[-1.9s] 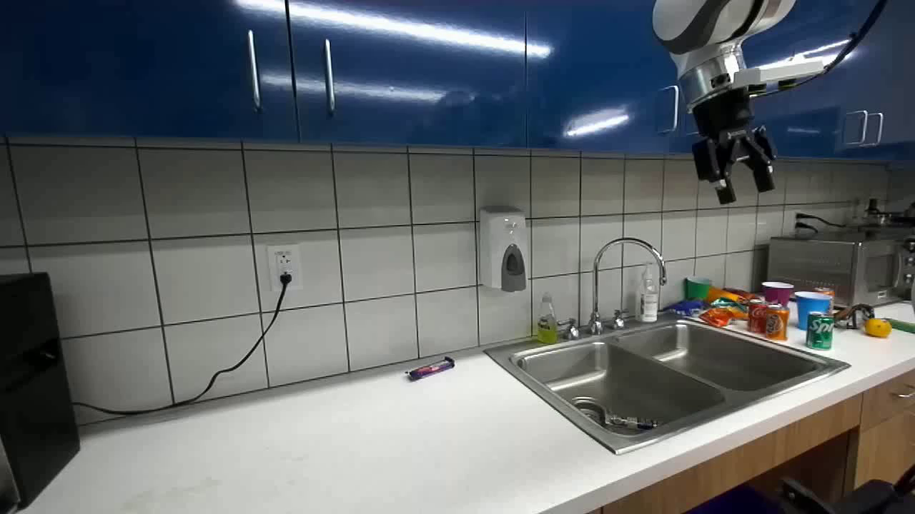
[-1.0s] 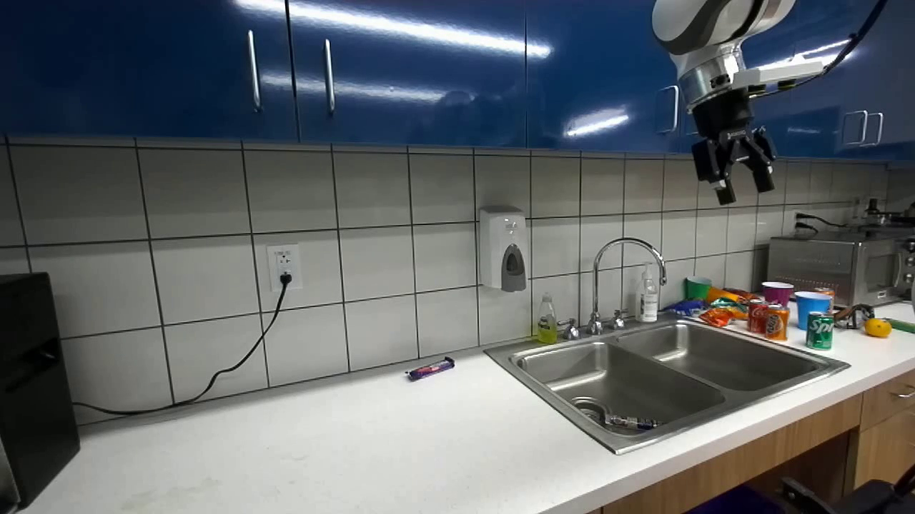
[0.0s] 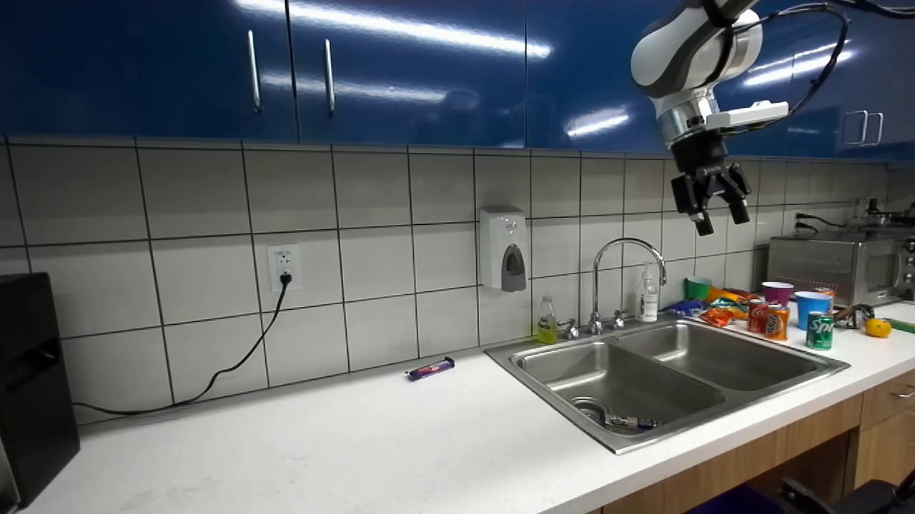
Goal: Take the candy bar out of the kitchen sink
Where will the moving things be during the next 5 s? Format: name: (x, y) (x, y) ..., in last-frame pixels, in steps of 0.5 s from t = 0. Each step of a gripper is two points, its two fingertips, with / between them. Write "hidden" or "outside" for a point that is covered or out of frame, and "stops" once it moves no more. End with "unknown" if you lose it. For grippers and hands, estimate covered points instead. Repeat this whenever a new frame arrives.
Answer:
gripper: (740, 223)/(710, 234) (766, 233)/(733, 243) (780, 251)/(746, 261) (768, 278)/(736, 289) (748, 308)/(719, 320) (712, 330)/(684, 342) (681, 343)/(656, 356) (669, 352)/(643, 364) (672, 360)/(647, 372) (661, 375)/(637, 387) (657, 389)/(635, 401)

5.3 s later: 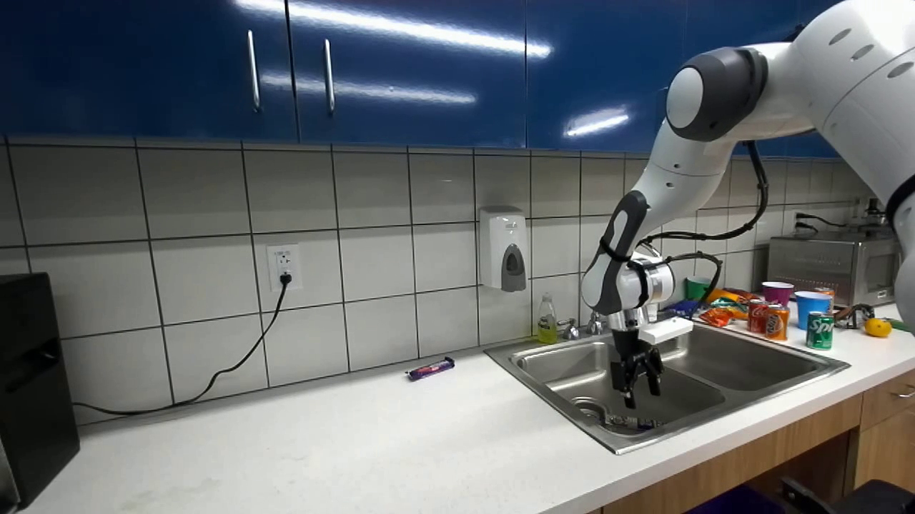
gripper: (654, 395)/(633, 407) (650, 405)/(631, 418) (648, 403)/(629, 416) (648, 403)/(630, 416) (650, 404)/(632, 417) (644, 410)/(629, 423) (638, 408)/(625, 422) (632, 407)/(621, 422) (635, 406)/(625, 421) (641, 408)/(634, 423) (645, 411)/(638, 425)

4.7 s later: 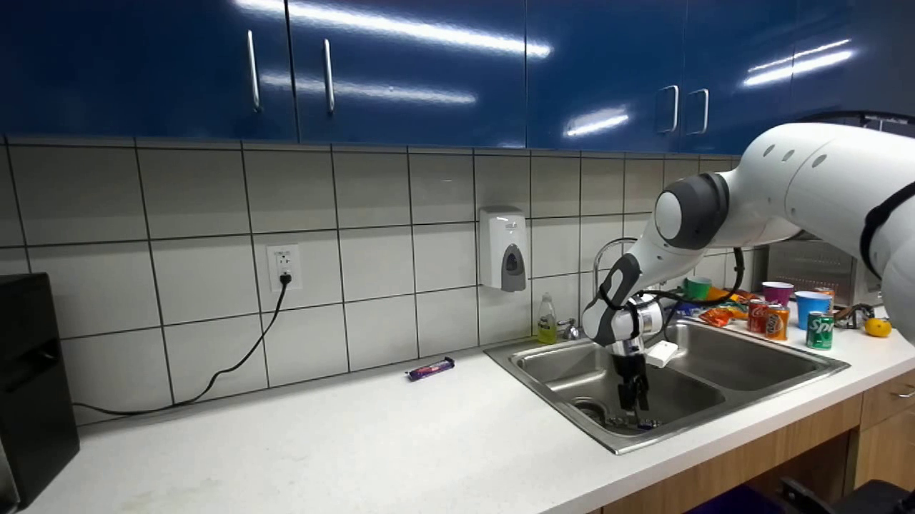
dark blue and silver candy bar: (631, 423) (631, 423) (631, 423) (631, 423) (631, 423) (631, 422) (626, 415) (622, 405) (621, 397) (621, 389) (627, 383)
gripper: (644, 409)/(636, 424) (645, 412)/(638, 426) (645, 416)/(639, 431) (646, 421)/(641, 432) (646, 424)/(644, 429) (646, 423)/(643, 429) (640, 416)/(635, 422) (636, 408)/(631, 413) (636, 399)/(631, 404) (633, 392)/(628, 398) (643, 387)/(637, 392)

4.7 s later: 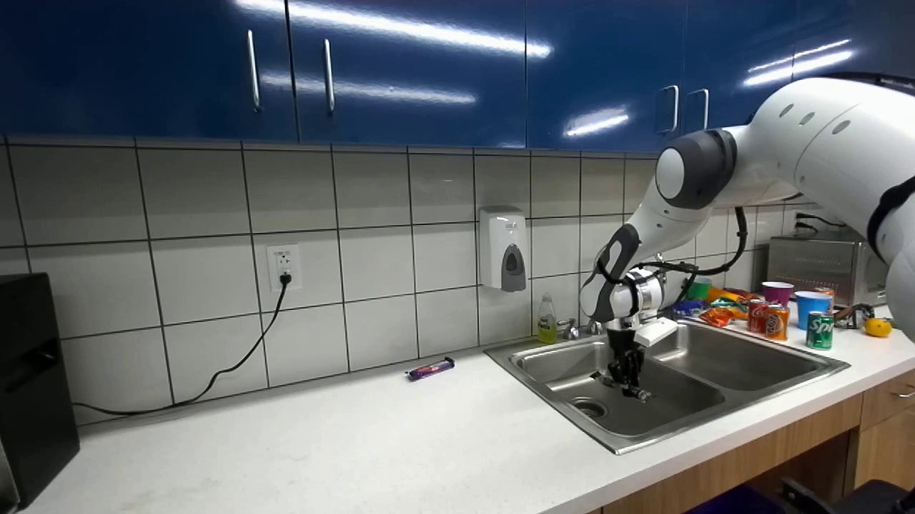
dark blue and silver candy bar: (620, 385) (633, 381) (645, 377) (643, 370) (642, 364) (633, 368) (615, 378) (604, 394) (591, 408) (582, 417) (574, 425)
gripper: (635, 390)/(629, 396) (652, 385)/(645, 390) (658, 381)/(651, 386) (656, 373)/(649, 379) (657, 367)/(650, 373) (647, 372)/(641, 378) (630, 382)/(626, 390) (619, 395)/(616, 404) (605, 407)/(603, 417) (595, 415)/(594, 425) (587, 423)/(587, 434)

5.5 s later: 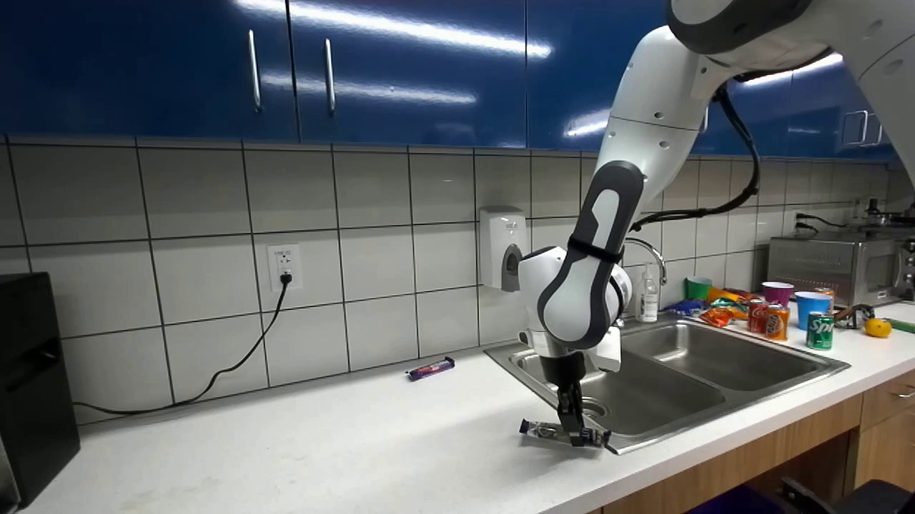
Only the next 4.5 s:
dark blue and silver candy bar: (565, 434) (559, 438) (558, 445) (558, 453) stops
gripper: (578, 432)/(578, 443) (571, 437)/(572, 448) (570, 439)/(570, 451) (569, 428)/(570, 457) (568, 425)/(569, 455) (565, 410)/(563, 439) (575, 398)/(568, 425) (596, 385)/(585, 410) (614, 376)/(598, 399) (614, 379)/(598, 401)

